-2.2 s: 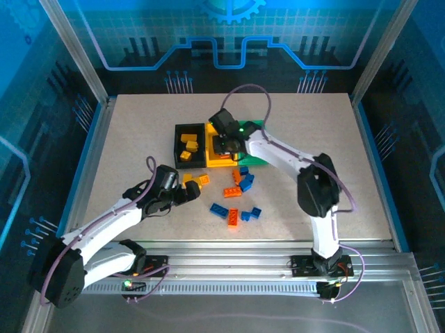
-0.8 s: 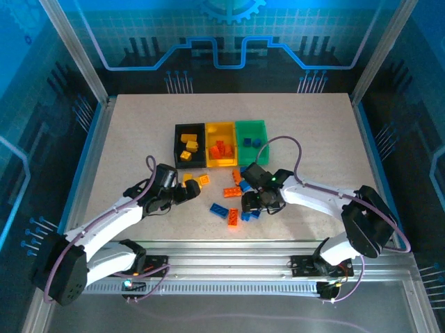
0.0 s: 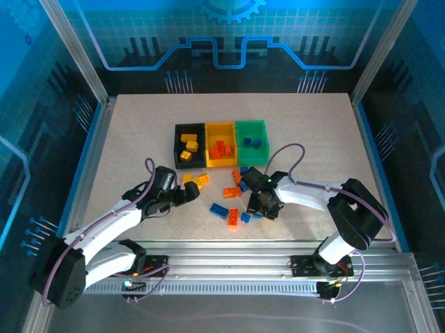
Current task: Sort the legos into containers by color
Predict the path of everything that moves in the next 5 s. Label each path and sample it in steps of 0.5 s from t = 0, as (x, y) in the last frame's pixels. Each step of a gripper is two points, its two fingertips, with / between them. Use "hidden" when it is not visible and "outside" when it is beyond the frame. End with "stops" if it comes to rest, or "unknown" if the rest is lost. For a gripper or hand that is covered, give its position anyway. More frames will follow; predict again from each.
small blue brick: (257, 214) hidden hidden (250, 152) stops
small blue brick: (245, 218) (245, 218) (245, 218) (245, 218) (245, 218) (245, 218) (247, 219) (249, 206) hidden hidden hidden
robot's left gripper: (174, 200)/(195, 192) (174, 200)/(195, 191) (174, 199)/(194, 191) (172, 200)/(193, 191) (172, 200)/(192, 190) (172, 200)/(193, 190) (172, 200)/(192, 191) (172, 200)/(192, 190) (174, 200)/(194, 191) (179, 203)/(199, 195) (200, 202)/(221, 202)
robot's right gripper: (253, 212)/(265, 215) (263, 195)/(270, 197) (246, 143)/(254, 144) (246, 142)/(262, 144) (241, 197)/(258, 194) (238, 215)/(251, 209) (239, 217)/(247, 214) (244, 202)/(249, 200) (249, 137)/(255, 137) (244, 135)/(259, 136) (251, 154)/(268, 155)

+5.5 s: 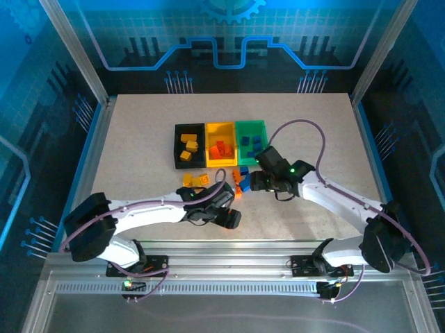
long blue brick: hidden hidden hidden (216, 208) (216, 208) (216, 208) (216, 208) hidden hidden hidden (248, 144)
robot's left gripper: (216, 212)/(235, 219) (223, 219)/(233, 224) (226, 196)/(233, 198) (220, 144)/(226, 144) (212, 140)/(233, 136) (187, 164)/(210, 160) (157, 182)/(180, 175) (156, 184)/(180, 177) (161, 188)/(184, 181) (170, 190)/(193, 184) (189, 189)/(211, 188)
robot's right gripper: (256, 182)/(273, 181) (264, 177)/(282, 178) (269, 177)/(287, 179) (268, 180)/(285, 183) (257, 190)/(274, 191) (218, 194)/(233, 190) (205, 209)/(218, 200) (216, 217)/(224, 210) (222, 191)/(229, 187) (246, 145)/(253, 145) (245, 141)/(261, 143)

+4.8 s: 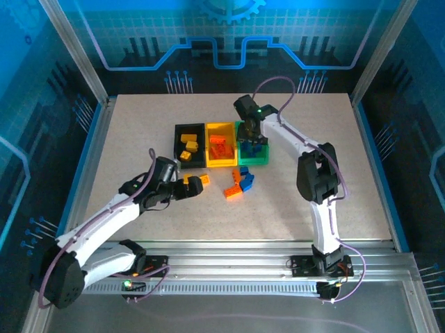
long orange brick: (232, 192) (232, 192) (232, 194) hidden hidden hidden (218, 137) stops
blue brick: (245, 185) (245, 185) (245, 185) (245, 185) (245, 185) (245, 185) (245, 185) hidden hidden hidden (248, 151)
robot's left gripper: (177, 192)/(199, 186) (218, 184)/(240, 192) (226, 187)/(240, 196) (229, 192)/(234, 196) (216, 143)/(224, 144) (213, 135)/(227, 135) (205, 145)/(229, 142) (190, 174)/(213, 170) (188, 178)/(210, 174) (187, 181)/(209, 176) (181, 190)/(203, 185)
robot's right gripper: (244, 138)/(259, 140) (254, 150)/(270, 154) (264, 157)/(280, 161) (264, 155)/(280, 160) (265, 159)/(281, 164) (263, 172)/(279, 177) (244, 178)/(260, 182) (241, 178)/(256, 184) (253, 192)/(263, 196) (254, 180)/(262, 180) (247, 138)/(256, 139)

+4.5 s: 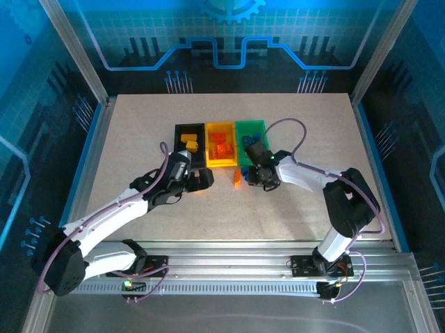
long orange brick: (237, 178) (237, 178) (237, 178) (237, 178) (237, 178) hidden (221, 137) stops
robot's left gripper: (187, 181)/(209, 176) (181, 190)/(203, 185) (176, 192)/(198, 186) (173, 193)/(196, 186) (171, 194)/(193, 187) (169, 193)/(192, 186) (168, 194)/(189, 186) (173, 186)/(187, 179) (179, 181)/(190, 175) (172, 187)/(184, 182) (176, 168)/(182, 165)
robot's right gripper: (254, 180)/(262, 181) (247, 138)/(256, 139) (243, 147)/(259, 148) (229, 178)/(244, 177) (232, 179)/(241, 179) (232, 170)/(238, 170) (219, 134)/(225, 134) (217, 136)/(232, 135) (227, 148)/(241, 148) (229, 148)/(244, 148) (236, 151)/(251, 152)

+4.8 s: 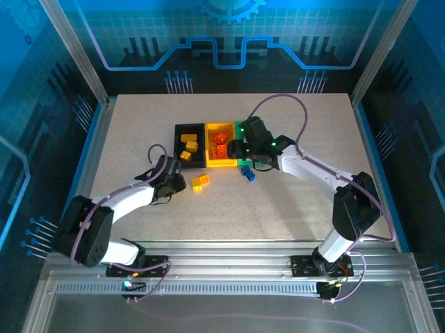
yellow brick: (197, 184) (197, 184) (197, 184) hidden hidden hidden hidden (185, 144) (185, 144) (185, 144) hidden
robot's left gripper: (173, 185)/(180, 182) (184, 138)/(191, 136) (183, 140)/(200, 135) (186, 184)/(204, 180) (192, 186)/(202, 184) (187, 170)/(194, 168) (183, 139)/(199, 134) (194, 168)/(218, 166) (196, 183)/(213, 182) (197, 181)/(204, 180) (189, 166)/(196, 164)
robot's right gripper: (232, 150)/(247, 150) (240, 158)/(255, 159) (245, 163)/(260, 165) (244, 164)/(259, 166) (244, 164)/(259, 166) (244, 164)/(259, 165) (246, 163)/(261, 166) (247, 165)/(261, 167) stops

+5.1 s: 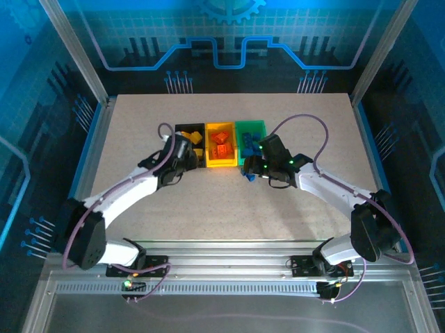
robot's left gripper: (185, 160)/(192, 157) (186, 146)/(204, 140) (186, 150)/(208, 143) (175, 194)/(193, 184) (175, 200)/(193, 188) stops
robot's right gripper: (248, 166)/(263, 169) (249, 172)/(265, 175) (244, 174)/(258, 174) (250, 178)/(255, 178) (251, 157)/(256, 158) (248, 142)/(259, 143) (245, 157)/(262, 159) (240, 175)/(256, 176) (245, 172)/(255, 172) (250, 168)/(258, 169) (250, 145)/(259, 147)

